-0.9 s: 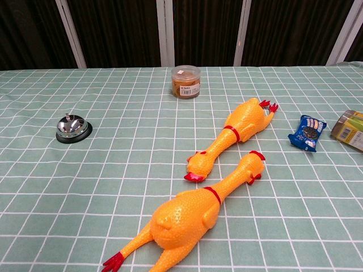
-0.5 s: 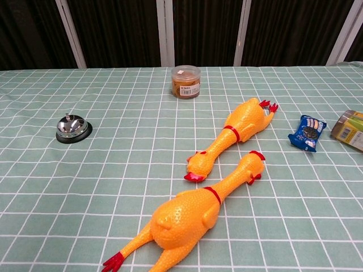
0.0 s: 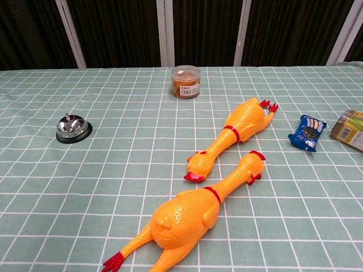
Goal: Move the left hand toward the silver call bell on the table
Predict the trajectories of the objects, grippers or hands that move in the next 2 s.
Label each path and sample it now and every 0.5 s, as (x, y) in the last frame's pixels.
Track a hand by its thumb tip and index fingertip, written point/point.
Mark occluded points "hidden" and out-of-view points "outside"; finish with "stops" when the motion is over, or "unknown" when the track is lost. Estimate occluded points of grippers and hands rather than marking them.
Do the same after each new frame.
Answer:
left robot hand: outside (12, 116)/(41, 76) (39, 132)/(67, 102) (59, 125)/(85, 100) (65, 100)/(90, 73)

